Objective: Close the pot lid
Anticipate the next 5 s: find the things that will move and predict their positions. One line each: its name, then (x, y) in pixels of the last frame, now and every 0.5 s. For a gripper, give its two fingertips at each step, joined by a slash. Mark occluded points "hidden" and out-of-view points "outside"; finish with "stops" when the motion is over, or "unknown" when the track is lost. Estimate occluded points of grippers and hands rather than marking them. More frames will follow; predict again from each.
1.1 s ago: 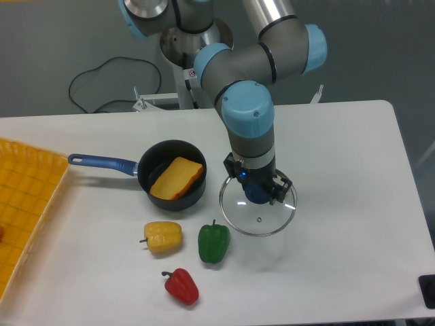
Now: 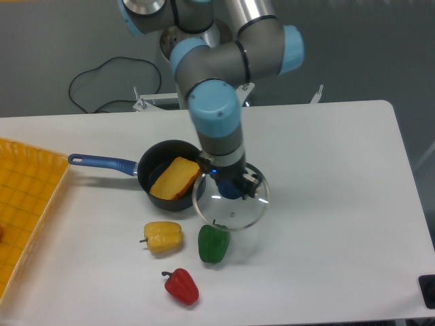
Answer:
glass pot lid with blue knob: (230, 196) (196, 188) (177, 178) (172, 171) (171, 169) (171, 167) (171, 168) stops
gripper: (243, 195)/(227, 187) (204, 188)/(189, 180) (184, 178)/(170, 170) (180, 172)/(167, 163) (179, 170)/(166, 161) (179, 167)/(166, 158) (177, 169)/(165, 159) (177, 169)/(164, 160) (177, 170)/(164, 160) (183, 173)/(157, 153) (182, 179)/(155, 160)

